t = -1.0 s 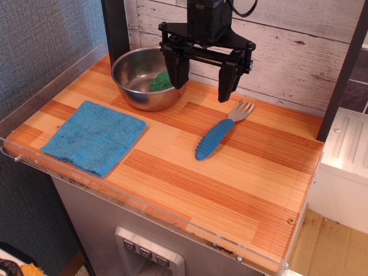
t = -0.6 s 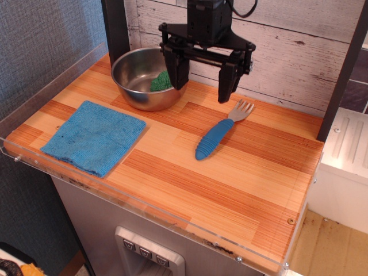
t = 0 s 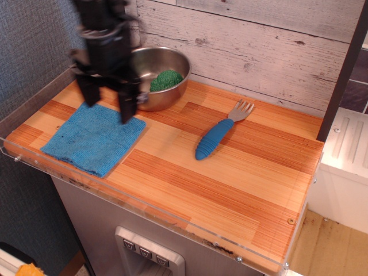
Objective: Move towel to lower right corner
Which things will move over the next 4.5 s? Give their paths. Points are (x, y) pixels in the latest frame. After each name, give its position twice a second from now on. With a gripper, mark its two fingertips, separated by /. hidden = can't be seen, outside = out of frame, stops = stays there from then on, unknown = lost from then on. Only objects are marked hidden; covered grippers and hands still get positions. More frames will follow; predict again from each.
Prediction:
blue towel: (94, 138) (94, 138) (94, 138) (100, 142) (129, 163) (195, 182) (241, 205) (245, 208) (241, 209) (241, 209)
black robot gripper: (92, 105)/(126, 122) (65, 118)/(98, 134) (71, 136)/(101, 152) (78, 140)/(107, 157) (106, 161)/(137, 178) (175, 172)/(211, 192) (218, 189)/(257, 216) (219, 189)/(258, 216) (208, 166)/(249, 194) (200, 154)/(242, 180)

